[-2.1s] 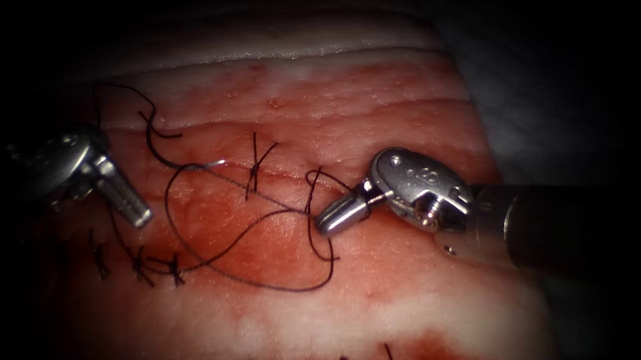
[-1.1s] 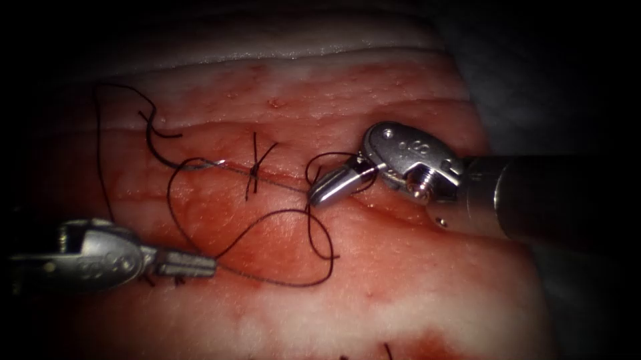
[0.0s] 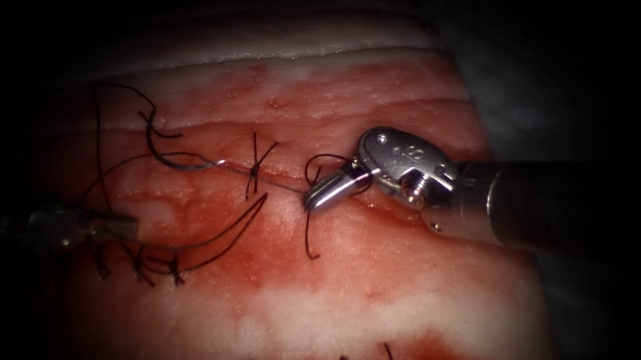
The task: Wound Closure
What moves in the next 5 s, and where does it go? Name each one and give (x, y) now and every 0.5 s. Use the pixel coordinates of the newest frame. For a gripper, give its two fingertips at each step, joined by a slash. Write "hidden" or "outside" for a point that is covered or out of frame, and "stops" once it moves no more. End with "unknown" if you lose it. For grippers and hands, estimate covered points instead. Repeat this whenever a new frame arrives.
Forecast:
short black suture tail: (334, 164) (330, 168) (326, 172) (322, 176) (324, 176) (326, 177) (327, 177) (327, 177) (329, 178) (320, 208) (310, 234)
left gripper: (138, 221)/(136, 232) (132, 196)/(122, 249) (126, 171)/(107, 265) (120, 146)/(93, 282) (156, 125)/(134, 241) (192, 105)/(175, 199) (223, 90)/(208, 167) (224, 130)/(207, 195) (227, 157)/(222, 176) (228, 161)/(226, 169) (223, 170)/(221, 178)
right gripper: (304, 202)/(309, 210) (298, 207)/(303, 215) (291, 213)/(297, 221) (284, 218)/(290, 226) (285, 220)/(292, 228) (287, 222)/(293, 230) (287, 223)/(293, 231) (287, 223)/(293, 231) (291, 225)/(297, 233) (286, 240)/(312, 264) (283, 247)/(325, 284)

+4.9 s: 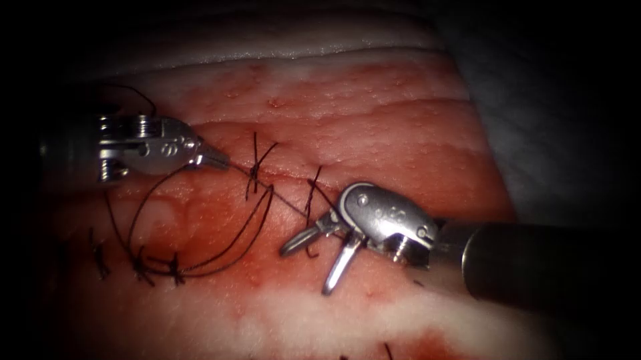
black suture thread: (195, 195) (190, 203) (184, 210) (181, 218) (184, 226) (187, 224) (192, 208) (197, 192) (196, 184) (195, 177) (203, 187)
short black suture tail: (309, 238) (311, 217) (313, 196) (314, 178) (314, 164) (314, 153) (315, 145) (317, 137) stops
left gripper: (229, 160)/(226, 168) (200, 212)/(197, 220) (170, 263)/(169, 271) (152, 294)/(151, 302) outside outside outside (241, 160)/(239, 175) (258, 125)/(256, 137) (274, 90)/(272, 100) (290, 127)/(288, 136)
right gripper: (281, 253)/(327, 293) (290, 221)/(320, 249) (298, 190)/(313, 205) (302, 164)/(309, 171) (302, 147)/(308, 155) (312, 128)/(318, 143) (335, 106)/(343, 136) (359, 83)/(368, 130) (321, 90)/(325, 120) (284, 98)/(282, 109) (292, 108)/(288, 116)

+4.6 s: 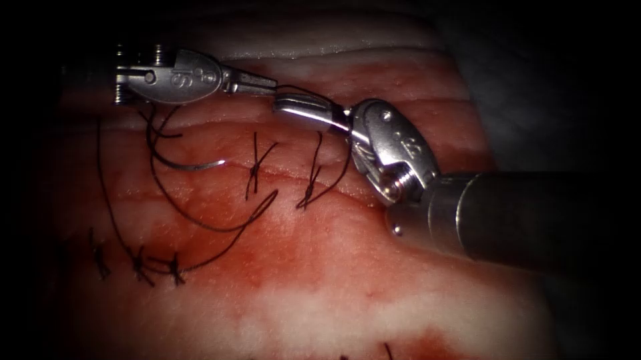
black suture thread: (195, 175) (205, 191) (212, 203) (212, 201) (210, 200) (197, 183) (191, 159) (199, 143) (203, 138) stops
short black suture tail: (319, 139) (317, 138) (317, 138) (316, 137) (316, 138) (318, 145) (312, 166) (305, 190) (303, 202) (302, 208) (309, 216)
left gripper: (277, 83)/(275, 92) (293, 139)/(292, 148) (307, 182)/(306, 192) (312, 180)/(311, 190) (301, 177)/(300, 186) (275, 121)/(274, 130) (265, 44)/(264, 51) outside (298, 0)/(297, 5) (302, 0)/(301, 4) (285, 5)/(283, 10)
right gripper: (276, 99)/(273, 107) (296, 111)/(291, 119) (318, 119)/(305, 129) (332, 115)/(299, 134) (307, 120)/(292, 131) (305, 130)/(299, 137) (304, 156)/(298, 164) (299, 185)/(293, 193) (299, 198)/(292, 206) (297, 203)/(291, 211) (329, 195)/(309, 220)

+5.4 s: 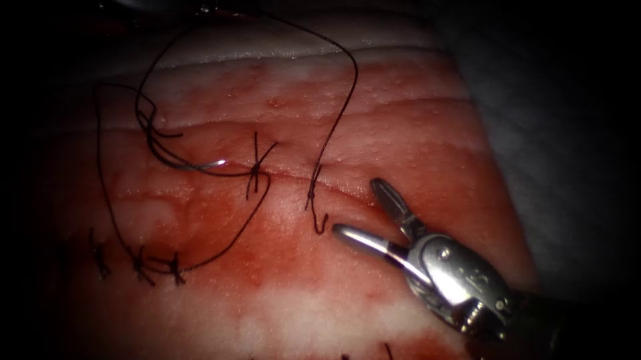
black suture thread: (202, 141) (194, 142) (189, 145) (190, 148) (190, 152) (192, 156) (200, 149) (207, 135) (204, 134) (199, 138) (186, 140)
left gripper: (258, 11)/(256, 17) outside outside outside (277, 7)/(275, 17) (278, 13)/(276, 25) (278, 19)/(277, 33) outside outside outside outside
right gripper: (375, 180)/(335, 229) (348, 142)/(310, 185) (325, 120)/(289, 160) (308, 124)/(274, 164) (291, 127)/(259, 168) (279, 134)/(261, 158) (323, 130)/(308, 150) (419, 119)/(390, 157) (449, 128)/(421, 166) (444, 139)/(414, 177) (434, 141)/(402, 181)

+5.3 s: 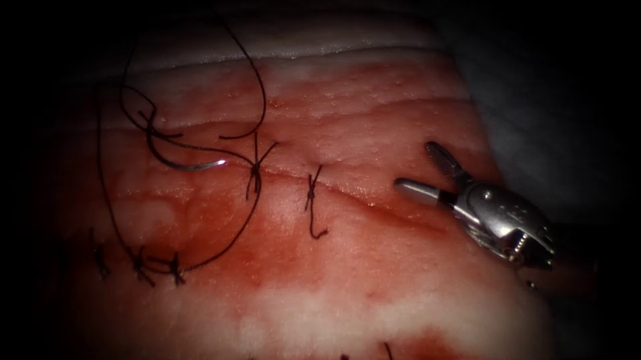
black suture thread: (178, 142) (212, 151) (213, 157) stops
short black suture tail: (317, 227) (317, 227) (317, 227) (317, 227) (317, 227) (317, 227) (317, 227) (315, 226) (307, 219) (300, 211) (302, 212)
left gripper: outside (338, 0)/(351, 31) (339, 28)/(346, 98) (312, 41)/(314, 107) (282, 0)/(298, 66) (280, 115)/(273, 215) (308, 169)/(306, 239) (327, 212)/(329, 254) (315, 207)/(316, 234) (302, 201)/(302, 214) (304, 207)/(304, 216)
right gripper: (428, 143)/(395, 183) (442, 146)/(410, 186) (442, 152)/(411, 191) (436, 158)/(404, 198) (438, 157)/(406, 198) (424, 160)/(396, 210) (415, 165)/(387, 215) (401, 170)/(374, 221) (367, 177)/(344, 229) (333, 184)/(313, 237) (299, 173)/(278, 227)

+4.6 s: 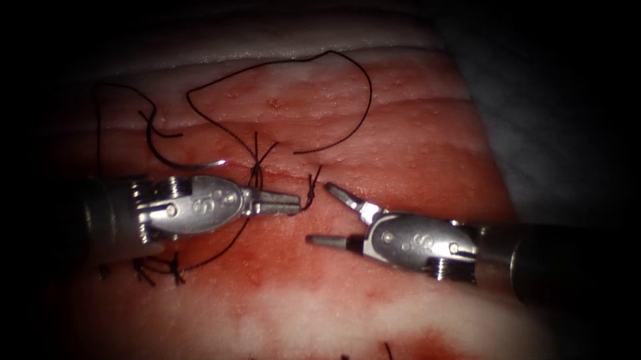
short black suture tail: (298, 210) (303, 213) (303, 219) (299, 221) (260, 284) (233, 315) (230, 307) stops
left gripper: (299, 200)/(299, 210) (305, 209)/(305, 218) (309, 216)/(309, 227) (304, 222)/(304, 232) (267, 295)/(266, 306) (243, 323)/(239, 355) (226, 264)/(221, 307) (201, 183)/(198, 220) (190, 138)/(188, 173) (198, 150)/(196, 174) (202, 157)/(199, 164)
right gripper: (327, 185)/(306, 239) (296, 170)/(275, 224) (278, 159)/(261, 207) (272, 155)/(255, 190) (348, 162)/(320, 214) (402, 169)/(374, 221) (409, 170)/(382, 222) (413, 170)/(385, 223) stops

